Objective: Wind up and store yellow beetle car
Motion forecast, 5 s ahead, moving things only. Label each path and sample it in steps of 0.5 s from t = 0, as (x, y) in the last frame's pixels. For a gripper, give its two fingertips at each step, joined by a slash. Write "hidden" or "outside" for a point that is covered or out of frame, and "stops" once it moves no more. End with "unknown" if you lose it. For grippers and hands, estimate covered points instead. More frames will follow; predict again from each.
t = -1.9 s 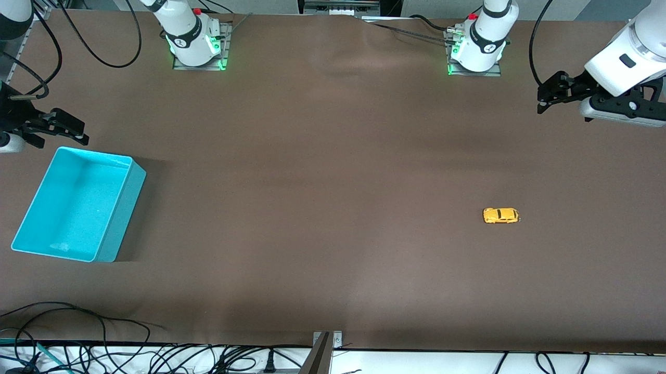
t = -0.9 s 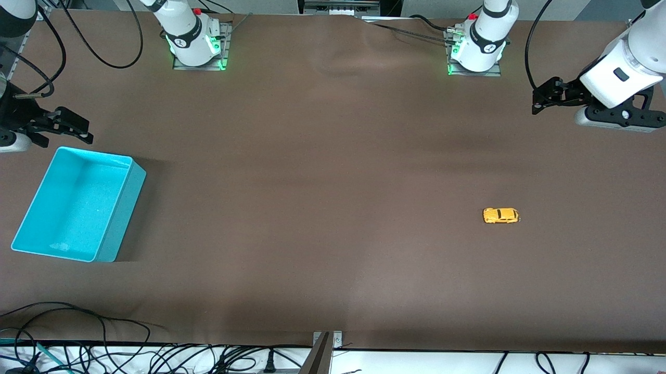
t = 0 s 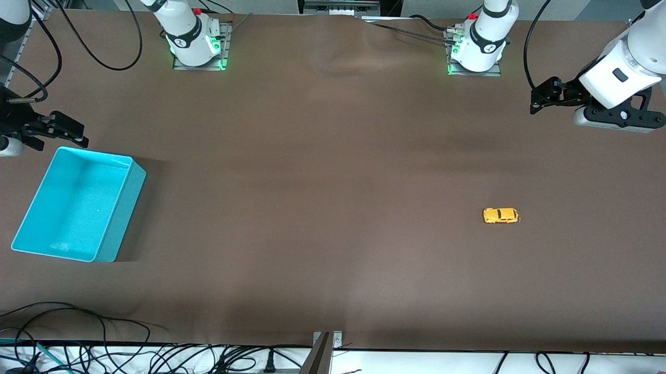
robot's left gripper: (534, 109)/(575, 114) (537, 110)/(578, 114) (545, 111)/(586, 114) (545, 109)/(586, 112) (546, 109)/(586, 112) (546, 109)/(587, 112) (549, 109)/(589, 112) (538, 111)/(578, 118) (524, 140)/(553, 164) (525, 176)/(536, 208) (517, 190)/(523, 220)
robot's right gripper: (44, 147)/(84, 144) (38, 147)/(81, 144) (51, 149)/(94, 144) stops

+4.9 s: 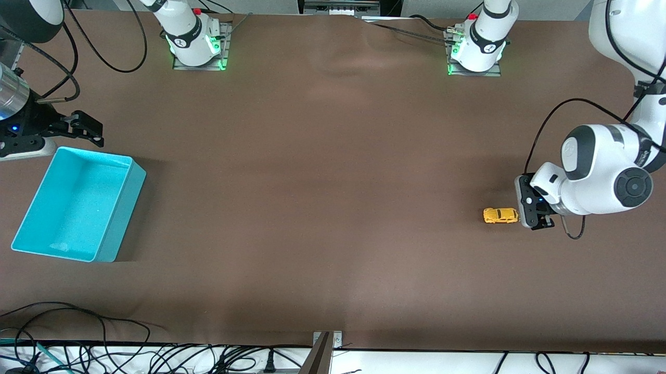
yellow toy beetle car: (501, 215) (501, 215) (501, 215) (500, 214) (498, 212) (497, 211) (514, 207) (547, 203) (561, 201) (569, 199) (571, 199)
robot's left gripper: (519, 188)/(525, 218) (509, 195)/(514, 222) (506, 200)/(510, 227) (503, 205)/(506, 227) (498, 208)/(499, 220) (492, 205)/(493, 218) (521, 204)/(521, 217) (552, 198)/(553, 211) (567, 193)/(569, 206) (573, 194)/(575, 207) (574, 194)/(576, 207)

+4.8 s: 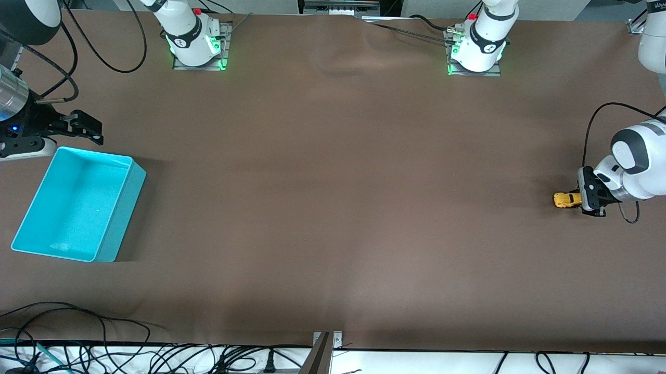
yellow toy beetle car: (570, 199) (572, 199) (572, 199) (522, 202) (416, 210) (285, 222) (178, 235) (143, 241) stops
robot's left gripper: (574, 194)/(576, 207) (575, 194)/(577, 207) (578, 194)/(580, 207) (580, 188)/(583, 214) (582, 195)/(583, 225) (572, 196)/(574, 228) (554, 190)/(561, 223) (539, 167)/(558, 200) (536, 152)/(567, 179) (537, 129)/(579, 143) (547, 106)/(590, 115)
robot's right gripper: (56, 146)/(99, 141) (57, 146)/(99, 141) (56, 146)/(99, 141) (56, 145)/(99, 141) (56, 145)/(99, 141) (56, 145)/(99, 141) (56, 145)/(98, 140) (57, 144)/(99, 140) (73, 154)/(111, 150) (83, 173)/(120, 164) (104, 204)/(135, 185)

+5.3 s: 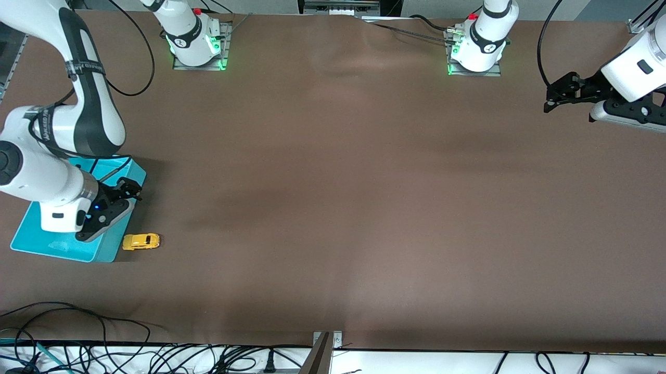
yellow toy beetle car: (142, 241) (142, 241) (142, 241) (142, 241) (142, 241) (142, 241) (142, 242) (143, 242) (139, 239) (113, 225) (81, 215)
robot's right gripper: (109, 220)/(137, 199) (127, 239)/(147, 214) (137, 247)/(153, 221) (138, 257)/(150, 229) (139, 258)/(150, 230) (141, 257)/(150, 230) (145, 251)/(150, 234) (149, 250)/(153, 235) (144, 248)/(147, 232) (117, 233)/(120, 216) (83, 222)/(88, 206)

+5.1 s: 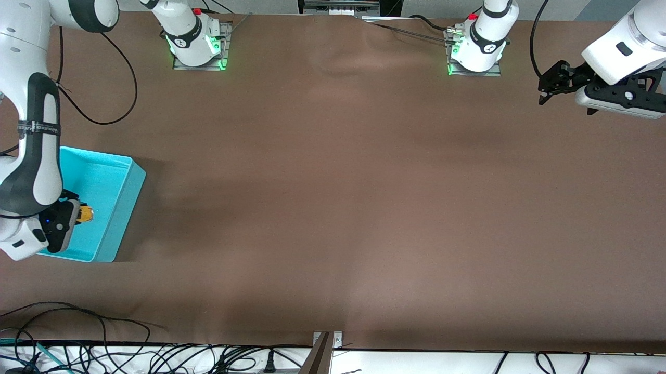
yellow toy beetle car: (75, 214) (68, 216) (75, 216) (82, 215) (86, 216) stops
robot's left gripper: (543, 100)/(587, 110) (542, 100)/(587, 109) (541, 100)/(585, 108) (537, 99)/(582, 107) (539, 98)/(583, 107) (543, 96)/(588, 104) (549, 95)/(593, 102) (553, 94)/(597, 101) (564, 85)/(610, 91) (539, 94)/(583, 103) (543, 95)/(586, 102)
robot's right gripper: (77, 220)/(82, 204) (70, 223)/(76, 207) (77, 220)/(82, 205) (84, 221)/(89, 206) (88, 224)/(93, 210) (87, 228)/(95, 206) (81, 231)/(91, 203) (68, 224)/(83, 196) (69, 219)/(91, 194) (72, 213)/(101, 192) (72, 185)/(107, 173)

